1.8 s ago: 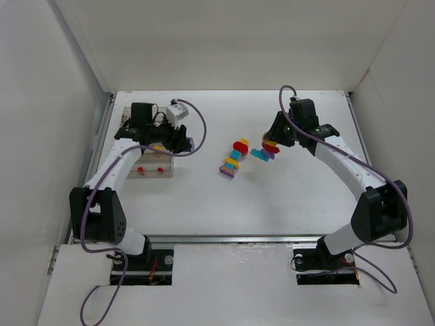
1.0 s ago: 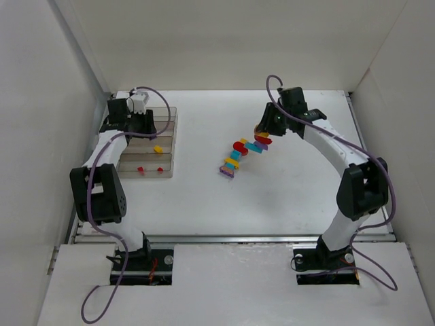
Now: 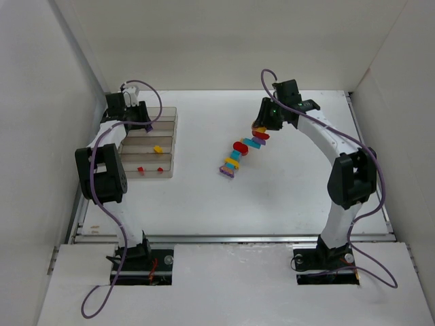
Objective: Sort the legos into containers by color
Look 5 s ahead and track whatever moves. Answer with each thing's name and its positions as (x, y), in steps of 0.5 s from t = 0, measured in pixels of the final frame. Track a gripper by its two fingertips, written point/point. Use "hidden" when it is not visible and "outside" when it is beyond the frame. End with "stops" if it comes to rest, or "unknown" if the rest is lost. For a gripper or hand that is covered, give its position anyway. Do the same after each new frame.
rounded purple brick: (148, 128) (151, 132) (156, 135) hidden hidden hidden hidden hidden hidden hidden hidden
long teal brick: (251, 143) (253, 144) (251, 139) (246, 134) (242, 134) (239, 139) (238, 139) hidden hidden hidden hidden
long purple brick: (258, 141) (260, 141) (259, 137) (255, 133) (251, 133) (248, 138) (247, 139) (246, 139) stops
curved red brick: (260, 135) (262, 136) (262, 131) (259, 126) (255, 126) (251, 130) (249, 132) (249, 132) stops
yellow brick with orange pattern: (258, 127) (260, 128) (260, 123) (257, 118) (254, 117) (250, 121) (248, 123) stops
robot's left gripper: (140, 123)/(150, 122) (137, 124)/(153, 123) (154, 107)/(166, 114) (216, 121)/(224, 144) (233, 125)/(241, 148) (238, 138)/(243, 148) (240, 137)/(244, 145) (239, 138)/(242, 144) (237, 137)/(241, 143) stops
robot's right gripper: (254, 126)/(261, 128) (255, 127)/(262, 128) (256, 118)/(263, 120) (254, 110)/(260, 113) (248, 117)/(254, 120) (246, 119)/(253, 121) (244, 120)/(251, 122) (242, 121)/(250, 123) (236, 123)/(255, 128) (235, 126)/(253, 131) (233, 128)/(251, 134)

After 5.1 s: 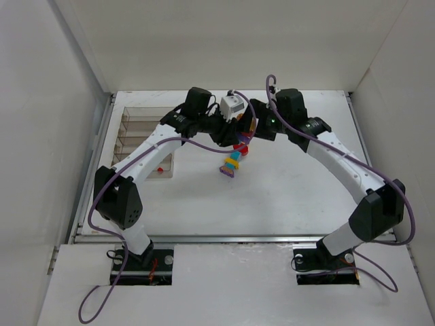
long purple brick: (243, 139) (243, 139) (243, 141) (236, 150) (235, 150) (234, 149) (233, 148) (234, 146) (237, 147) (242, 147) (242, 145)
curved red brick: (245, 131) (245, 131) hidden hidden hidden (263, 167) (258, 168) stops
yellow brick with orange pattern: (245, 122) (245, 122) (249, 120) (260, 115) hidden hidden (255, 160) stops
robot's left gripper: (235, 136)/(239, 142) (234, 136)/(239, 142) (235, 138)/(238, 145) (228, 148)/(232, 155) (227, 148)/(231, 154) (226, 147)/(230, 154) (225, 146)/(229, 153) (224, 140)/(227, 147) (229, 133)/(231, 143) (236, 135)/(237, 145) (236, 133)/(238, 143)
robot's right gripper: (233, 128)/(250, 134) (235, 131)/(248, 135) (241, 128)/(255, 133) (249, 123)/(263, 128) (255, 155)/(270, 159) (254, 169)/(269, 172) (253, 168)/(273, 171) (247, 133)/(265, 135) (236, 131)/(249, 132) (240, 131)/(253, 131) (235, 139)/(244, 139)

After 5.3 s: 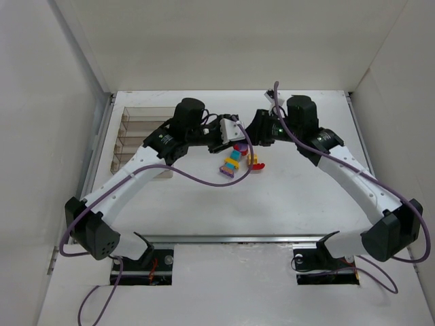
long purple brick: (242, 145) (249, 138) (256, 131) (249, 120) (248, 117) (247, 118) (247, 121) (249, 126) (242, 129) (239, 127) (237, 130)
robot's left gripper: (235, 133)/(237, 142) (232, 137)/(234, 146) (205, 136)/(209, 143) (163, 112)/(170, 114) (159, 112)/(166, 113) (154, 112)/(169, 113) (176, 97)/(189, 106) (223, 93)/(224, 117) (243, 115)/(240, 134) (241, 126)/(237, 143) (234, 120)/(231, 137)
robot's right gripper: (236, 139)/(241, 139) (243, 138)/(250, 139) (255, 129)/(262, 131) (241, 121)/(247, 122) (242, 115)/(248, 117) (242, 117)/(248, 118) (241, 117)/(246, 117) (249, 127)/(253, 121) (241, 132)/(244, 123) (237, 133)/(241, 124) (237, 135)/(240, 126)

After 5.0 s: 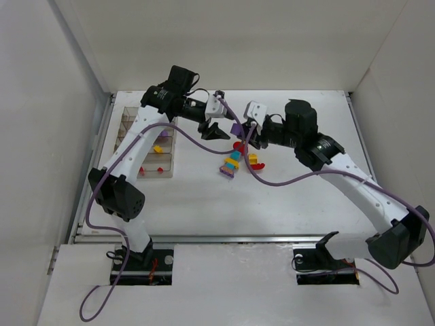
long purple brick: (237, 130) (237, 131) (237, 132) (239, 132) (196, 129) (159, 127) (145, 132) (142, 133) (137, 132) stops
curved red brick: (257, 166) (257, 166) (257, 166) (257, 166) (257, 166) (257, 166) (257, 166) (257, 166) (257, 166) (257, 166) (257, 156)
yellow brick with orange pattern: (253, 159) (253, 159) (253, 159) (253, 159) (253, 159) (253, 159) (253, 159) (253, 159) (253, 159) (253, 159) (253, 149)
robot's left gripper: (234, 120)/(231, 137) (235, 120)/(231, 137) (240, 128)/(237, 139) (239, 129)/(237, 137) (190, 124)/(194, 129) (148, 121)/(154, 123) (141, 128)/(147, 130) (131, 122)/(146, 126) (149, 90)/(164, 100) (158, 104)/(174, 114) (157, 107)/(173, 118)
robot's right gripper: (237, 135)/(240, 126) (236, 137)/(239, 128) (236, 138)/(238, 128) (234, 143)/(239, 125) (231, 141)/(242, 119) (227, 119)/(243, 101) (225, 113)/(241, 97) (238, 105)/(259, 95) (256, 152)/(276, 149) (243, 162)/(261, 158) (249, 158)/(256, 157)

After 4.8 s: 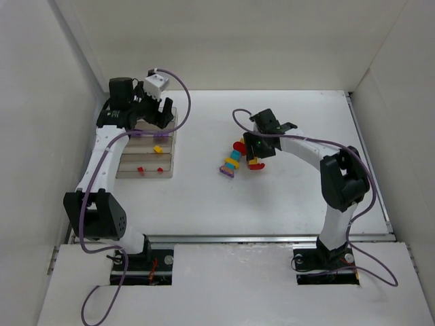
curved red brick: (257, 166) (258, 139) (250, 97) (240, 63) (238, 63) (236, 64) (234, 65) (229, 74) hidden hidden hidden
yellow brick with orange pattern: (253, 159) (253, 131) (248, 87) (242, 50) (241, 50) (239, 51) (238, 53) (244, 54) (252, 62) (249, 78) (245, 87)
robot's left gripper: (157, 106)/(173, 116) (159, 110)/(174, 120) (194, 91)/(211, 111) (214, 65)/(239, 89) (222, 58)/(246, 79) (228, 58)/(243, 71) (231, 61)/(239, 68) (224, 74)/(232, 81) (202, 89)/(210, 96) (149, 145)/(154, 151) (148, 160)/(153, 166)
robot's right gripper: (247, 160)/(260, 157) (251, 157)/(259, 156) (245, 81)/(253, 81) (243, 50)/(249, 52) (243, 50)/(247, 52) (241, 51)/(244, 53) (240, 51)/(243, 53) (239, 57)/(243, 59) (253, 56)/(258, 58) (249, 78)/(256, 79) (246, 85)/(253, 86)

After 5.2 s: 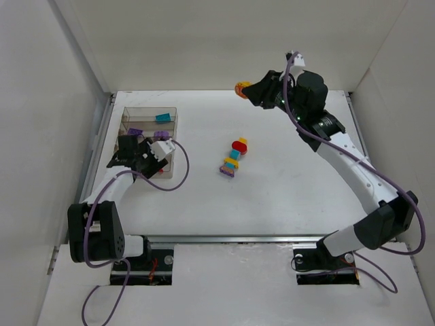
yellow brick with orange pattern: (243, 90) (235, 105) (225, 125) (221, 126) (219, 127) (218, 127) (204, 124) (172, 126) (153, 140) (147, 147) (139, 148)
robot's left gripper: (146, 155)/(155, 167) (151, 129)/(163, 147) (205, 115)/(207, 138) (220, 115)/(220, 133) (219, 121)/(219, 140) (218, 127)/(218, 135) (203, 120)/(205, 127) (154, 126)/(159, 132) (146, 140)/(150, 147) (144, 138)/(150, 149) (157, 112)/(170, 132)
robot's right gripper: (243, 89)/(250, 89) (229, 102)/(234, 98) (226, 129)/(227, 120) (218, 135)/(219, 126) (218, 133)/(219, 125) (218, 134)/(219, 124) (222, 133)/(231, 111) (227, 127)/(240, 106) (228, 128)/(241, 107) (228, 127)/(242, 107) (240, 109)/(262, 100)

